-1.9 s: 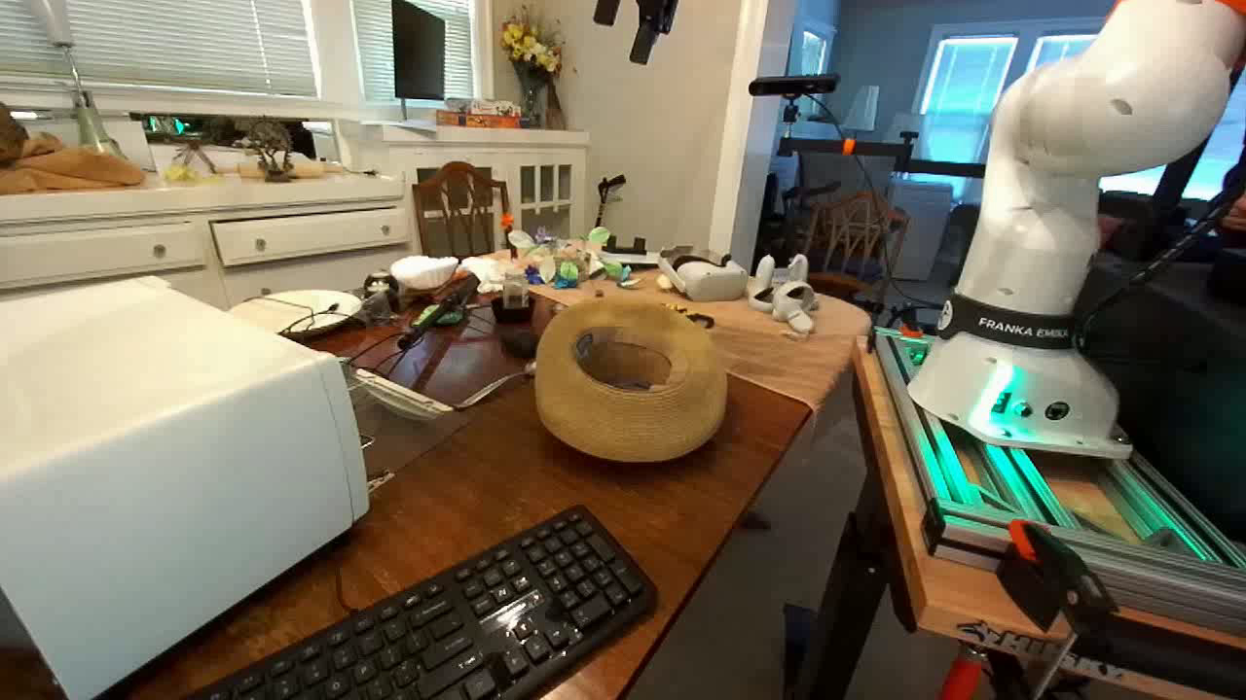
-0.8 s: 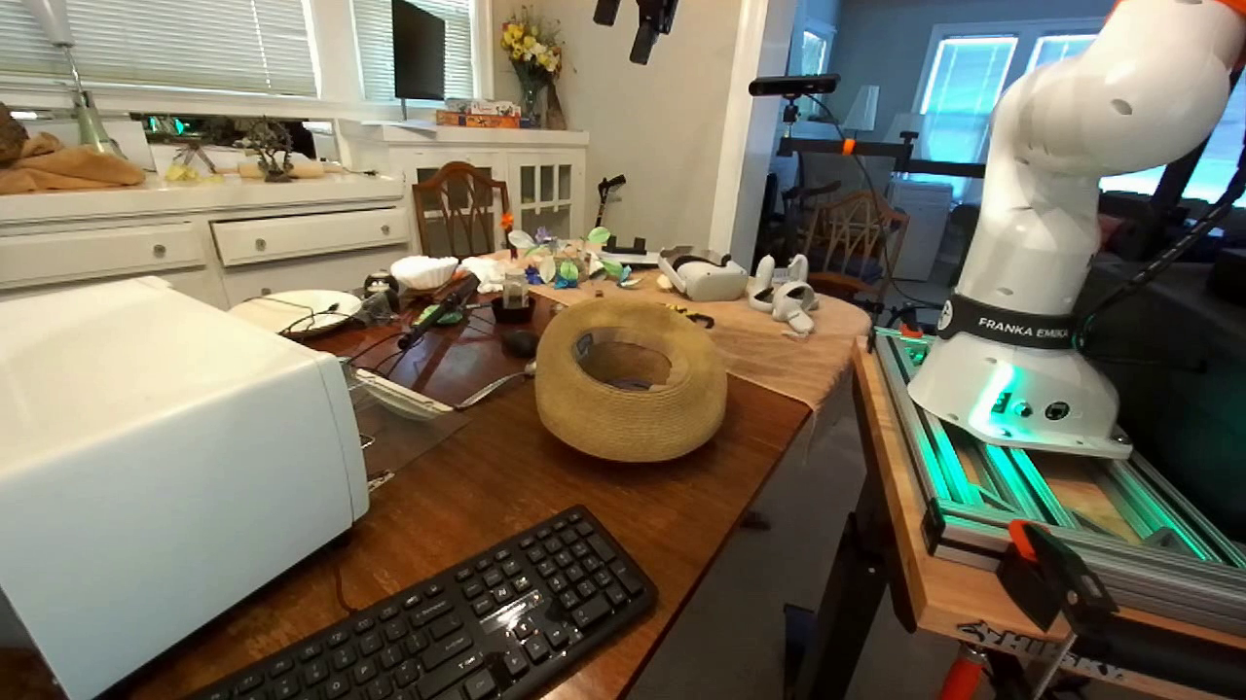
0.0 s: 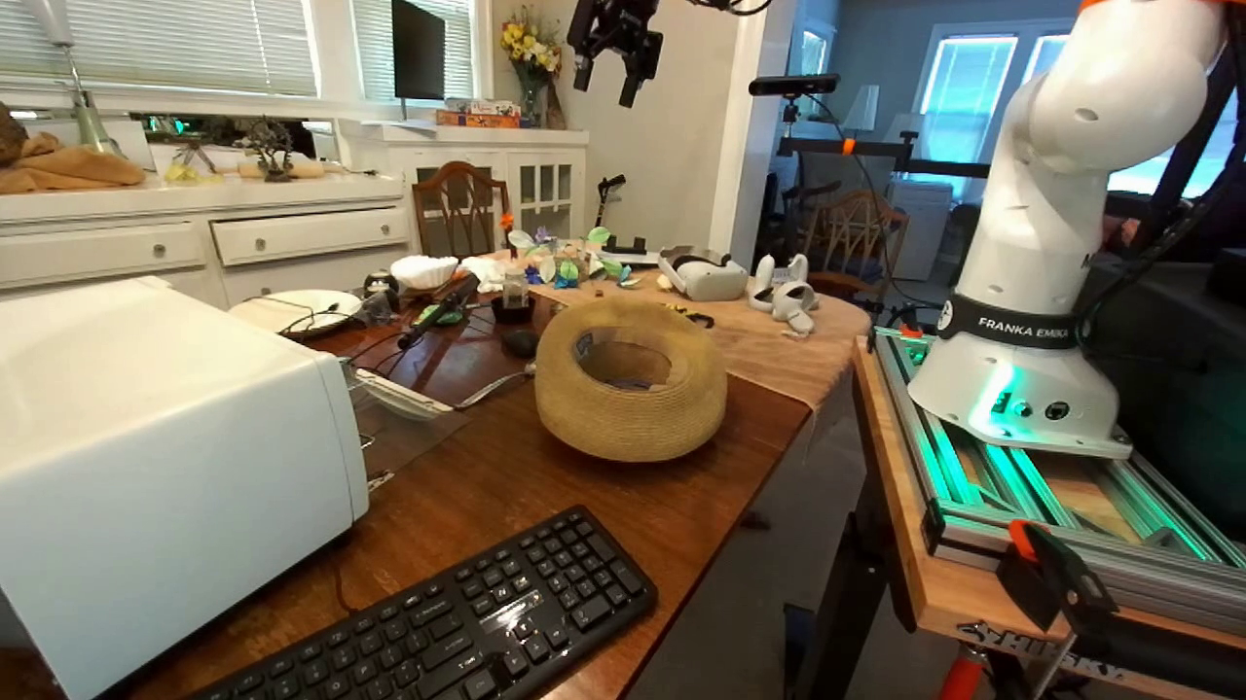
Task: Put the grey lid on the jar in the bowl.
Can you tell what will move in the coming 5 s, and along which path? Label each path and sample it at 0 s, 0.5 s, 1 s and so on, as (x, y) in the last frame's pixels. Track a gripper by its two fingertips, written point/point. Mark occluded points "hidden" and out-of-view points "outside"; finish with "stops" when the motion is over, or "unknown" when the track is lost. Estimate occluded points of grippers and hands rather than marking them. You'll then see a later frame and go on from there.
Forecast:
gripper: (623, 107)/(582, 93) (594, 144)/(550, 134) (592, 139)/(548, 128) (598, 138)/(554, 128) (614, 156)/(571, 149) (598, 191)/(556, 185) (592, 215)/(551, 210) (604, 242)/(564, 242) (608, 281)/(571, 284) (604, 275)/(567, 277) (589, 284)/(549, 286)

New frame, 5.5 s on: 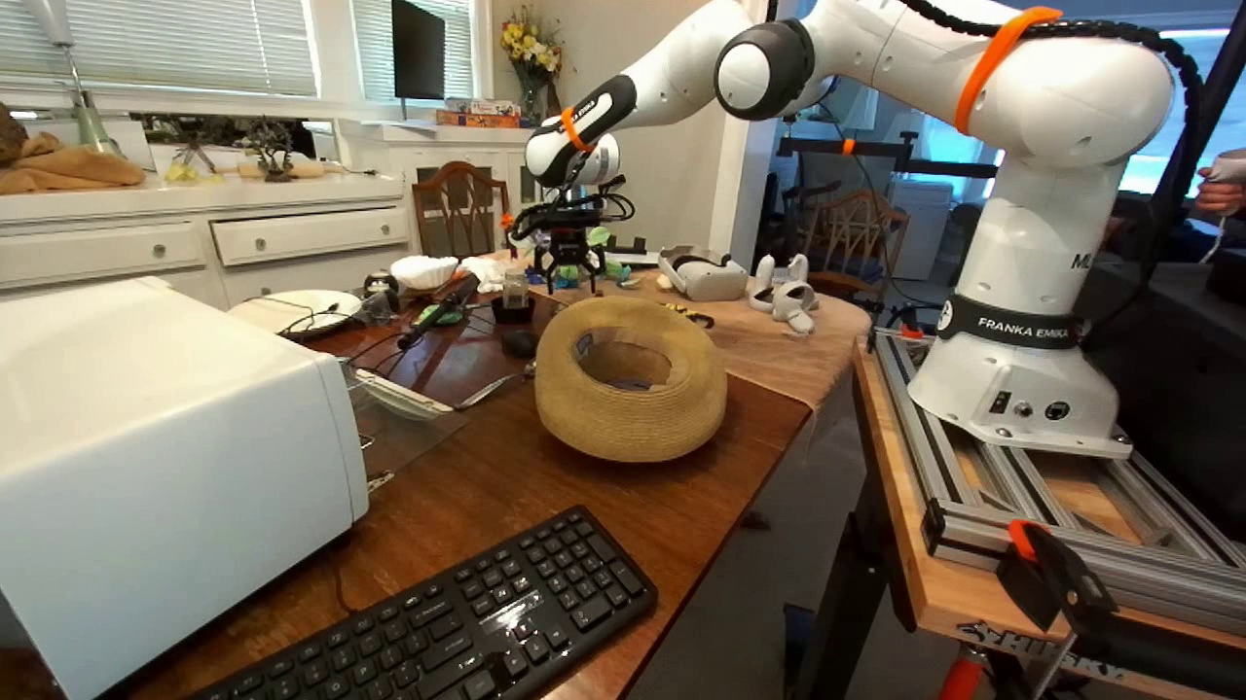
grey lid: (555, 309) (555, 309) (555, 309) (555, 309) (555, 309) (555, 309) (555, 309) (555, 309) (555, 308) (563, 296) (563, 266)
gripper: (594, 293)/(554, 295) (598, 301)/(560, 305) (593, 297)/(555, 301) (593, 297)/(555, 300) (588, 301)/(550, 304) (584, 303)/(547, 306) (581, 306)/(543, 309) (577, 308)/(543, 310) (566, 309)/(547, 310) (575, 297)/(556, 298) (577, 267)/(558, 268)

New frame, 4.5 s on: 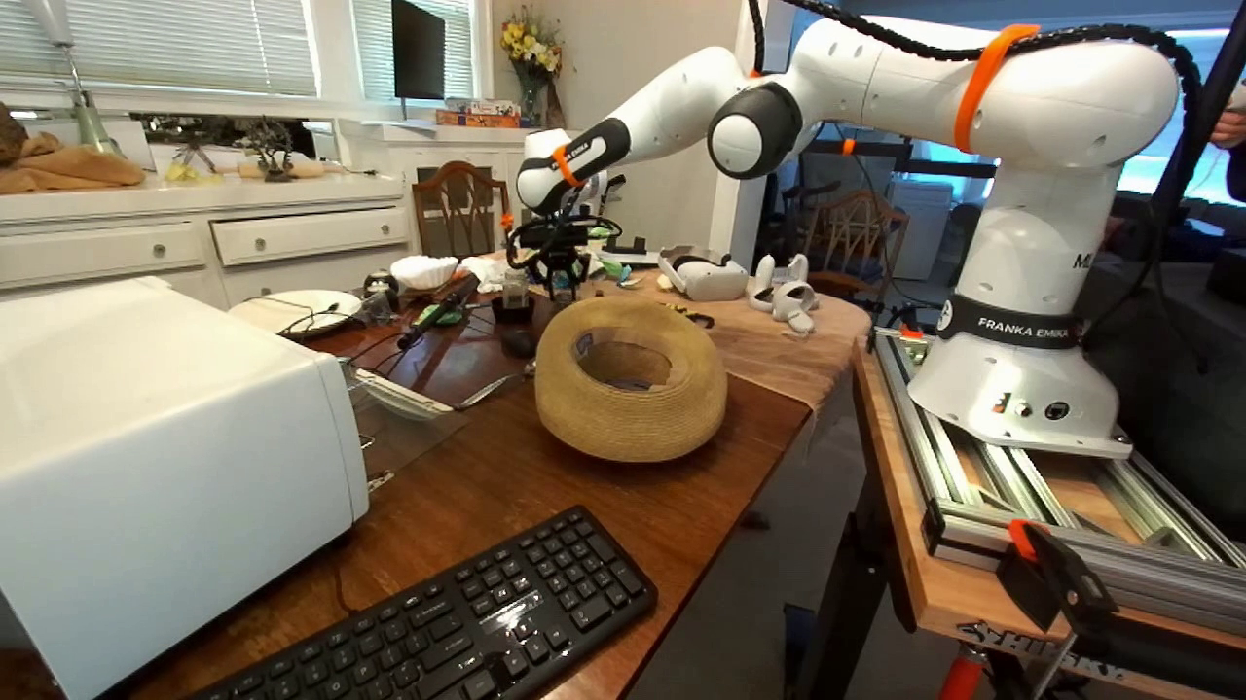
grey lid: (563, 297) (564, 268) (549, 239) (539, 240) (531, 243) (528, 250) (526, 257) (521, 264) (515, 266) stops
gripper: (574, 299)/(555, 300) (577, 269)/(558, 270) (562, 237)/(541, 238) (545, 243)/(523, 245) (545, 245)/(523, 247) (543, 252)/(521, 254) (542, 258)/(520, 261) (534, 263)/(512, 267) (527, 265)/(506, 268) stops

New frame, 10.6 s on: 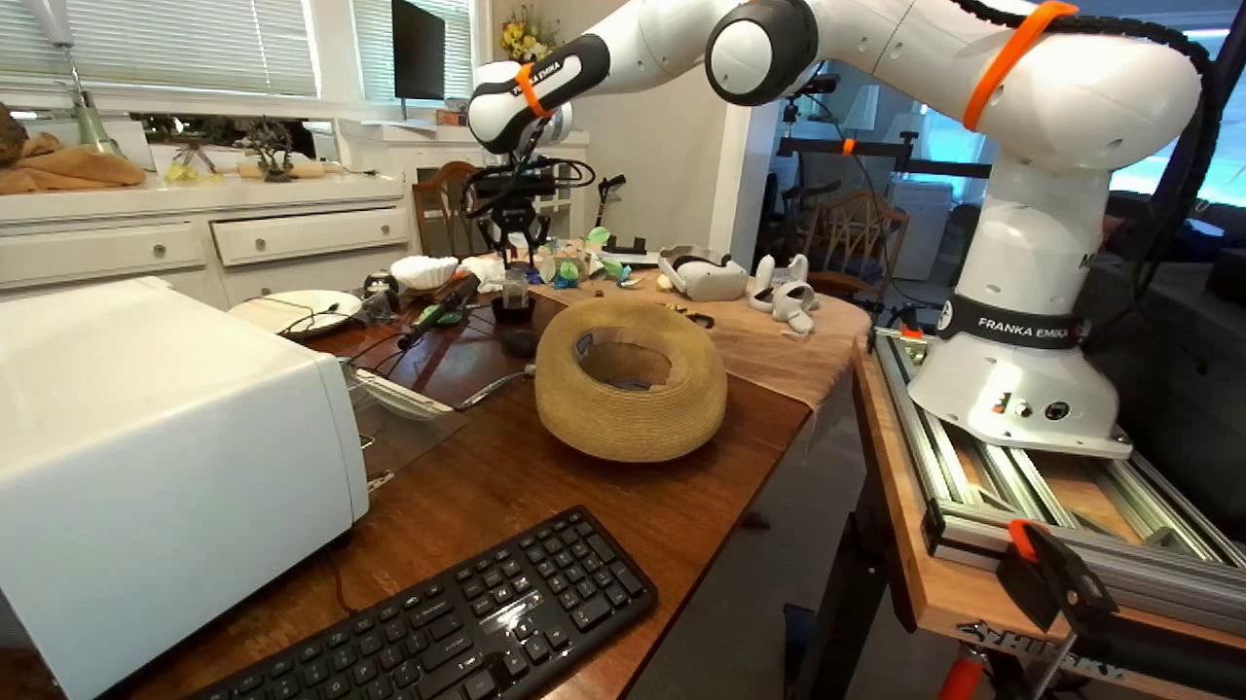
gripper: (531, 266)/(509, 268) (534, 267)/(512, 269) (534, 267)/(512, 269) (533, 266)/(511, 269) (532, 266)/(510, 268) (531, 269)/(509, 271) (536, 266)/(499, 269) (538, 262)/(495, 267) (532, 258)/(488, 263) (552, 273)/(511, 285) (580, 294)/(540, 307)

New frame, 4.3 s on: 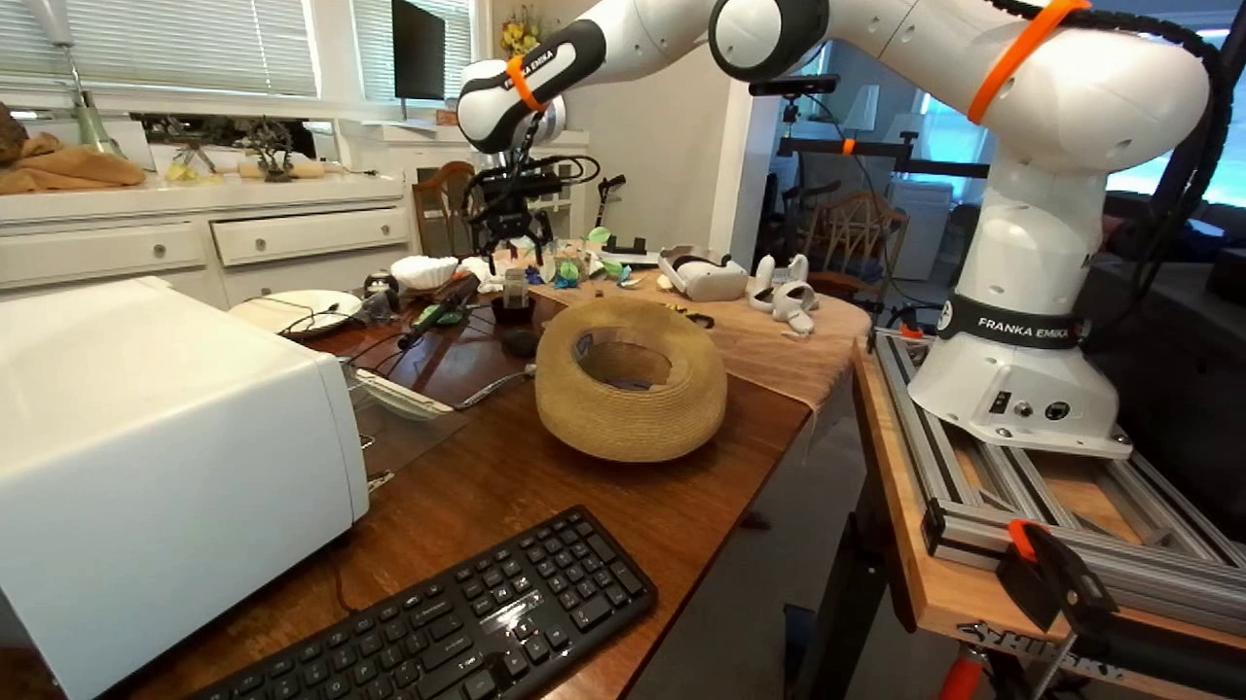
clear plastic cup: (533, 321) (533, 321) (533, 321) (533, 321) (533, 321) (533, 321) (533, 321) (532, 319) (536, 293) (541, 266) (543, 229)
gripper: (540, 265)/(497, 274) (576, 287)/(536, 300) (579, 305)/(540, 317) (576, 302)/(537, 312) (575, 308)/(535, 316) (562, 321)/(525, 328) (555, 325)/(520, 331) (544, 329)/(521, 331) (549, 323)/(528, 325) (553, 282)/(532, 283) (555, 245)/(534, 247)

